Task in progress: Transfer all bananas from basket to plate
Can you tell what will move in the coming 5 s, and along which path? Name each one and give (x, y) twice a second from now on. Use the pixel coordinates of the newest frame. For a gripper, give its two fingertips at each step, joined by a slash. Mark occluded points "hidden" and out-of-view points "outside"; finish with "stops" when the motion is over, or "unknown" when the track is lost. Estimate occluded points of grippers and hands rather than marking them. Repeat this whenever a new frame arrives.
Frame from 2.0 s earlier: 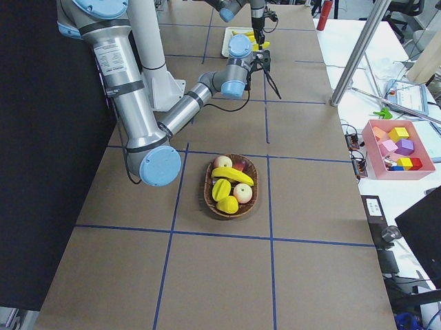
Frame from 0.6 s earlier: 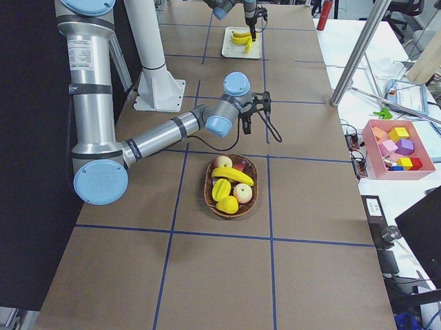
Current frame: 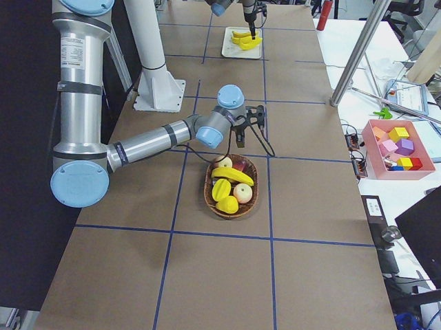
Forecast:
yellow banana: (234, 175) (234, 175) (234, 175) (234, 175) (237, 170) (245, 151) (250, 126) (248, 85) (246, 67) (243, 61) (243, 60)
robot's left gripper: (252, 31)/(254, 40) (251, 31)/(253, 39) (251, 31)/(253, 39) (251, 31)/(253, 39) (251, 32)/(254, 40) (251, 32)/(253, 40) (251, 37)/(255, 43) (250, 46)/(257, 47) (246, 54)/(253, 51) (246, 59)/(253, 55) (244, 63)/(251, 60)
robot's right gripper: (242, 124)/(243, 143) (230, 151)/(231, 170) (230, 159)/(226, 177) (226, 165)/(221, 182) (225, 168)/(222, 177) (230, 154)/(229, 162) (241, 117)/(240, 125) (238, 75)/(237, 81) (231, 61)/(231, 67) stops

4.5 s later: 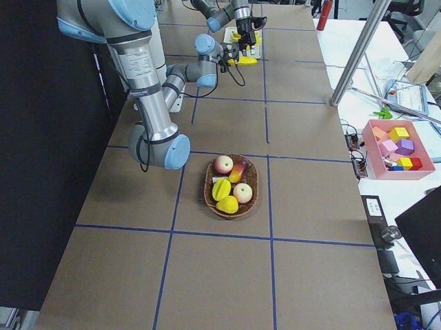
yellow banana: (243, 60) (243, 60) (243, 60) (247, 55) (252, 50) (254, 42) (254, 33) (253, 30) (252, 33) (251, 36) (251, 39)
robot's left gripper: (246, 59)/(253, 56) (244, 63)/(251, 60) (246, 65)/(248, 63) (247, 64)/(249, 63) (256, 55)/(259, 55) (258, 32)/(260, 32) (256, 28)/(257, 29) (256, 31)/(258, 33) (254, 29)/(259, 33) (255, 27)/(260, 32) (259, 11)/(261, 17)
robot's right gripper: (229, 58)/(229, 65) (229, 58)/(229, 65) (229, 58)/(229, 65) (228, 50)/(229, 67) (236, 54)/(236, 72) (241, 69)/(242, 85) (241, 86)/(245, 100) (242, 92)/(246, 106) (245, 104)/(251, 118) (250, 122)/(259, 135) (252, 150)/(262, 167)

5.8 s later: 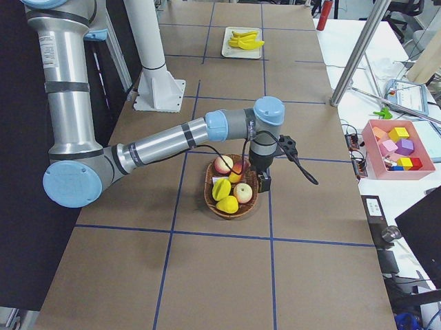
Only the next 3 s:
robot's right gripper: (253, 171)/(261, 191) (252, 186)/(255, 210) (245, 198)/(244, 223) (242, 207)/(241, 232) (243, 213)/(241, 239) stops

